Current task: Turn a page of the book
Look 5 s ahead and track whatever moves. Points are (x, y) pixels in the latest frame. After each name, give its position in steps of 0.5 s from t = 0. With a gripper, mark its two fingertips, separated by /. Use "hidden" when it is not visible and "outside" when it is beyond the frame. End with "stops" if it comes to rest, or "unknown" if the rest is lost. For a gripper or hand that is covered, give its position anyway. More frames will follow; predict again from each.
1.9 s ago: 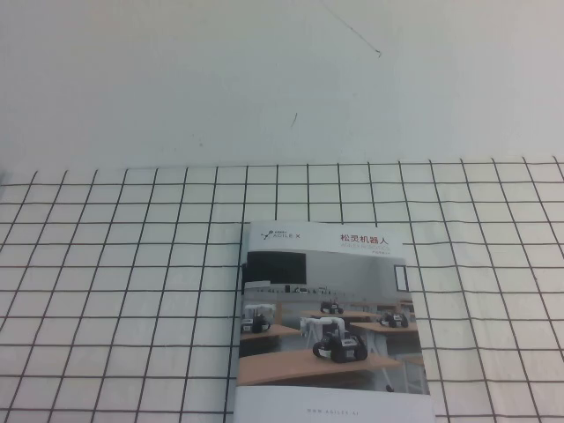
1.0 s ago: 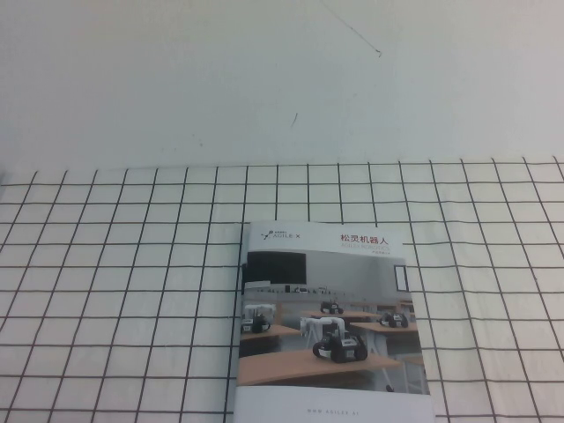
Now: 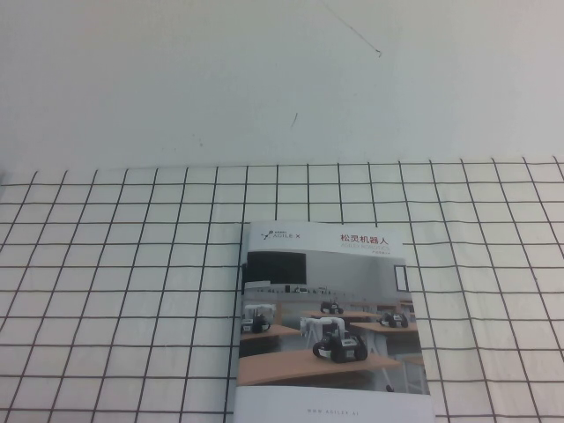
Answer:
robot's left gripper: outside outside outside outside (9, 342)/(9, 342) (165, 273)/(165, 273) (252, 306)/(252, 306) (251, 334)/(251, 334) (252, 332)/(252, 332) (251, 326)/(251, 326) (248, 316)/(248, 316)
robot's right gripper: outside outside outside outside outside outside outside (477, 337)/(477, 337) (435, 307)/(458, 295) (403, 315)/(431, 311) (397, 336)/(423, 333)

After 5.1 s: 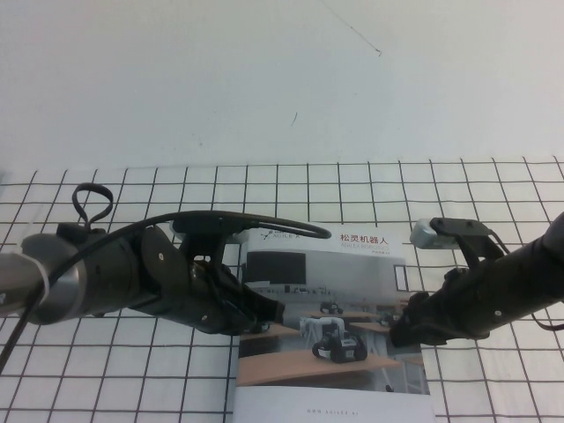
white robotics book: (330, 324) (329, 324) (321, 322) (313, 319) (309, 320) stops
robot's left gripper: (247, 315)/(247, 315) (245, 323)/(246, 323) (245, 323)/(245, 323) (244, 323)/(244, 323) (244, 324)/(244, 324) (244, 323)/(244, 323) (218, 299)/(218, 299) (218, 311)/(218, 311) (221, 330)/(221, 330) stops
robot's right gripper: (396, 338)/(423, 335) (390, 341)/(416, 339) (384, 337)/(409, 336) (374, 325)/(398, 324) (367, 308)/(390, 305) (372, 310)/(395, 306) (379, 330)/(404, 327) (377, 327)/(401, 325) (374, 328)/(398, 326) (366, 327)/(389, 327) (367, 329)/(391, 328)

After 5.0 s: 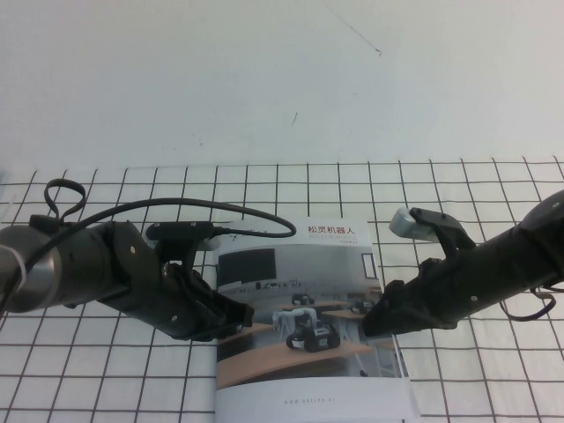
white robotics book: (308, 323) (308, 323) (308, 323) (308, 323) (308, 323) (308, 323) (308, 319) (307, 313) (305, 309) (304, 306) (304, 304)
robot's right gripper: (367, 329)/(391, 328) (351, 324)/(372, 324) (370, 336)/(393, 334) (373, 327)/(395, 326) (371, 325)/(393, 325) (368, 327)/(389, 327) (365, 322)/(385, 323) (351, 296)/(369, 297) (343, 289)/(357, 292) (329, 269)/(343, 276) (319, 246)/(329, 256)

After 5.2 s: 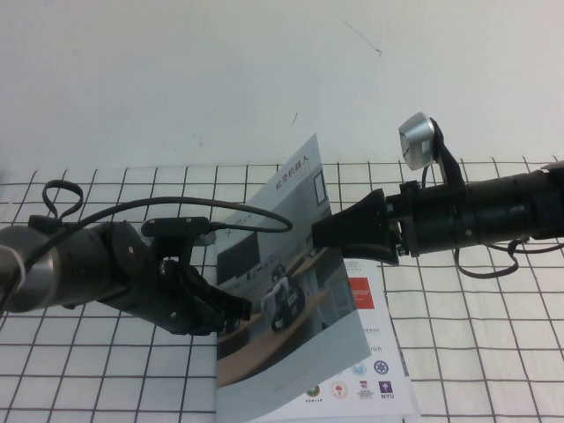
white robotics book: (304, 304) (305, 307) (305, 310) (305, 313) (300, 311) (270, 315) (211, 314) (213, 302) (213, 300) (209, 314) (214, 323)
robot's left gripper: (220, 323)/(221, 323) (217, 299)/(218, 299) (162, 232)/(163, 232) (148, 214)/(148, 214) (141, 208)/(141, 208) (133, 198)/(133, 198) (130, 211)/(130, 211) (136, 220)/(136, 220) (181, 245)/(181, 245) (162, 308)/(162, 308) (164, 328)/(164, 328)
robot's right gripper: (316, 235)/(326, 246) (290, 227)/(298, 237) (273, 241)/(282, 249) (222, 234)/(230, 236) (232, 242)/(232, 242) (201, 284)/(201, 284) (200, 337)/(200, 337) (199, 254)/(199, 254) (253, 234)/(253, 234) (316, 306)/(316, 306) (317, 313)/(318, 313)

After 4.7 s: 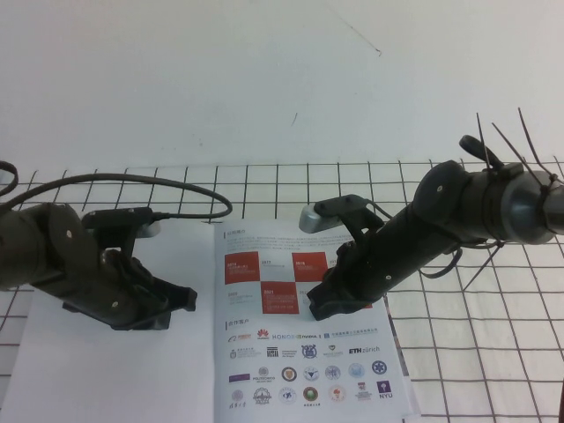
robot's left gripper: (162, 318)/(162, 318) (164, 327)/(164, 327) (128, 218)/(128, 218) outside outside outside outside outside outside outside outside
robot's right gripper: (317, 313)/(318, 313) (319, 302)/(319, 302) (389, 141)/(390, 141) outside outside outside stops

